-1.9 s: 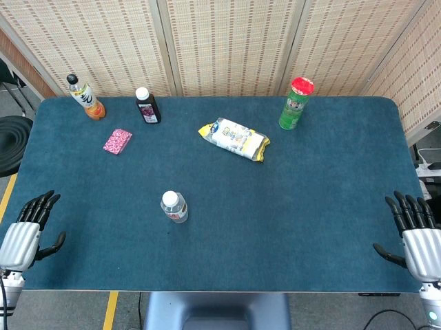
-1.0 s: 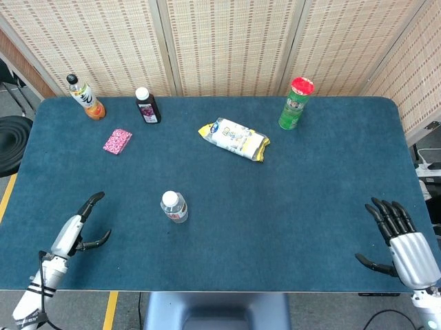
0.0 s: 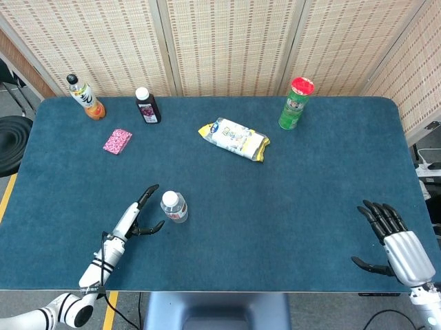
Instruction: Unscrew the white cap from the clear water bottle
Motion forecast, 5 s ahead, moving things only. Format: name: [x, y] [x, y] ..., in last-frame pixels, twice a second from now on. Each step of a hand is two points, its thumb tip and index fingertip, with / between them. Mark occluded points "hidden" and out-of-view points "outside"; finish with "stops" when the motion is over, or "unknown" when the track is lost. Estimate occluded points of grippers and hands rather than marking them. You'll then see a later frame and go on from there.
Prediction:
clear water bottle: [175, 208] [175, 208] [181, 209] [178, 206] [181, 204] [191, 206] [199, 205] [198, 204] [203, 208] [207, 211] [214, 217]
white bottle cap: [170, 199] [170, 199] [181, 202] [175, 197] [178, 196] [194, 197] [202, 196] [201, 195] [206, 198] [207, 202] [217, 210]
left robot hand: [164, 221]/[158, 186] [177, 221]/[174, 184] [187, 219]/[187, 186] [185, 214]/[187, 188] [189, 213]/[191, 190] [201, 214]/[200, 189] [208, 214]/[205, 187] [207, 213]/[204, 187] [212, 217]/[208, 190] [216, 220]/[211, 192] [222, 227]/[222, 199]
right robot hand: [352, 258]/[358, 207] [356, 256]/[362, 205] [357, 254]/[365, 204] [339, 245]/[337, 205] [302, 233]/[290, 202] [245, 225]/[228, 196] [228, 224]/[212, 193] [230, 223]/[214, 191] [228, 223]/[210, 190] stops

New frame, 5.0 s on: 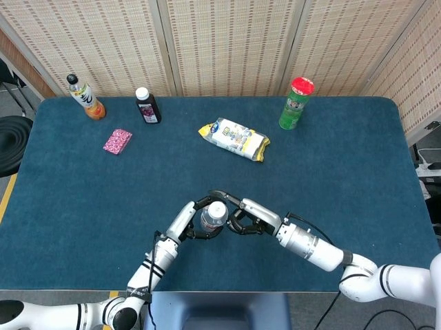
clear water bottle: [214, 217] [200, 203] [204, 204] [211, 209] [214, 211] [216, 217] [217, 225] [210, 217] [207, 212] [212, 215] [213, 217]
white bottle cap: [217, 210] [204, 194] [206, 194] [215, 200] [214, 202] [215, 209] [218, 218] [209, 208] [206, 201] [213, 206] [214, 208]
left robot hand: [222, 227]/[222, 199] [209, 213]/[209, 187] [213, 213]/[212, 187] [220, 218]/[219, 190] [224, 220]/[222, 193] [226, 227]/[226, 200] [226, 236]/[230, 211] [219, 226]/[221, 202] [217, 220]/[218, 196] [222, 225]/[224, 200] [223, 226]/[225, 202]
right robot hand: [229, 223]/[209, 192] [241, 226]/[222, 195] [240, 227]/[222, 196] [239, 226]/[221, 193] [238, 228]/[219, 195] [239, 230]/[220, 199] [245, 228]/[222, 199] [249, 233]/[227, 203] [248, 236]/[228, 205] [244, 236]/[224, 205] [245, 237]/[224, 206]

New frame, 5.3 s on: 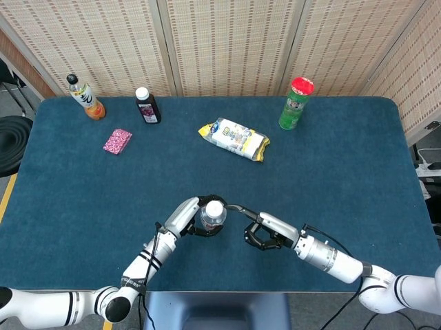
clear water bottle: [213, 217] [214, 220] [215, 226] [217, 238] [199, 223] [203, 217] [210, 218] stops
white bottle cap: [214, 208] [216, 212] [217, 219] [222, 232] [202, 214] [205, 204] [214, 207] stops
left robot hand: [223, 227]/[225, 202] [223, 229]/[227, 204] [223, 236]/[226, 210] [225, 250]/[232, 224] [207, 234]/[212, 210] [212, 225]/[214, 201] [218, 228]/[218, 201] stops
right robot hand: [246, 237]/[225, 206] [248, 237]/[226, 208] [249, 237]/[225, 210] [250, 232]/[225, 206] [258, 232]/[240, 191] [247, 213]/[233, 168] [226, 216]/[215, 179] [221, 219]/[213, 190] [223, 217]/[214, 191] [224, 219]/[214, 193] [226, 216]/[216, 195]

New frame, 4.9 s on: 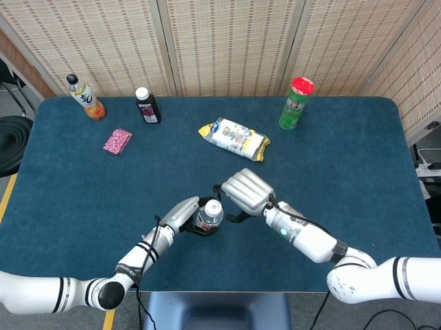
clear water bottle: [209, 217] [210, 219] [210, 219] [212, 221] [214, 221] [214, 222] [215, 226] [218, 237] [211, 229] [206, 219] [203, 214]
white bottle cap: [214, 208] [216, 209] [216, 210] [218, 211] [219, 212] [221, 212] [223, 215] [225, 228] [220, 218] [213, 205] [212, 197]
left robot hand: [218, 228]/[217, 200] [219, 230]/[218, 201] [220, 230]/[218, 202] [221, 232]/[220, 204] [223, 232]/[221, 204] [223, 233]/[222, 204] [224, 236]/[224, 208] [226, 250]/[229, 220] [220, 241]/[221, 212] [217, 229]/[216, 201] [214, 222]/[213, 194]
right robot hand: [226, 217]/[217, 197] [226, 216]/[209, 188] [224, 217]/[212, 197] [225, 218]/[212, 197] [225, 219]/[212, 201] [226, 220]/[212, 203] [229, 221]/[214, 205] [237, 223]/[220, 208] [241, 217]/[227, 201] [236, 228]/[222, 195] [243, 223]/[227, 192]

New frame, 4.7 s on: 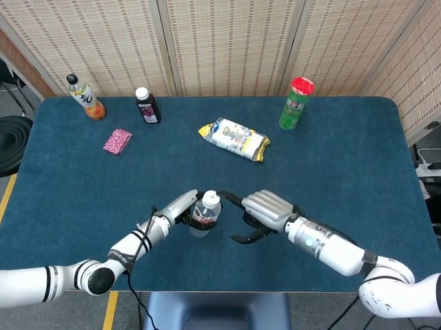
clear water bottle: [205, 214] [202, 213] [202, 214] [205, 217] [210, 220] [210, 221] [210, 222] [211, 222] [211, 225] [204, 216] [178, 184]
white bottle cap: [211, 199] [213, 196] [214, 198] [218, 201] [223, 205] [224, 205] [224, 206] [224, 207] [225, 208] [237, 204] [271, 198]
left robot hand: [216, 223]/[215, 196] [214, 221]/[212, 193] [214, 223]/[213, 194] [217, 226]/[217, 197] [223, 229]/[223, 200] [223, 230]/[223, 201] [223, 231]/[223, 202] [223, 231]/[224, 203] [223, 235]/[223, 206] [216, 224]/[215, 196] [192, 188]/[192, 170]
right robot hand: [232, 237]/[217, 193] [250, 213]/[233, 191] [247, 213]/[232, 173] [237, 215]/[226, 167] [228, 217]/[219, 180] [229, 217]/[219, 190] [230, 215]/[220, 195] [232, 214]/[219, 197] [233, 216]/[218, 198] [245, 211]/[231, 194] [278, 206]/[264, 188]

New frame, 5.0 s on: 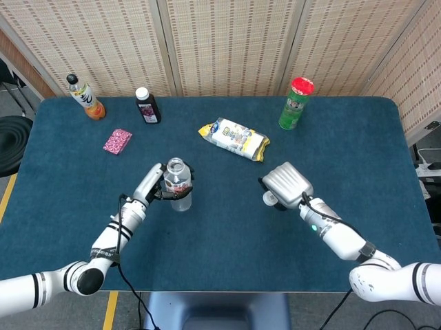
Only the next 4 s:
clear water bottle: [178, 184] [167, 186] [176, 202] [177, 208] [179, 211] [173, 212] [169, 212] [166, 213] [165, 213]
white bottle cap: [271, 198] [274, 207] [274, 219] stops
left robot hand: [192, 188]/[192, 170] [180, 189]/[178, 171] [188, 206]/[187, 188] [189, 212]/[189, 195] [190, 215]/[183, 180] [184, 217]/[176, 181] [181, 219]/[172, 180] [151, 222]/[145, 181] [88, 249]/[83, 207]
right robot hand: [278, 206]/[264, 188] [280, 212]/[266, 195] [278, 221]/[263, 201] [274, 220]/[247, 182] [267, 224]/[241, 184] [267, 225]/[241, 185] [268, 224]/[242, 184] [292, 224]/[271, 180] [368, 242]/[370, 195]

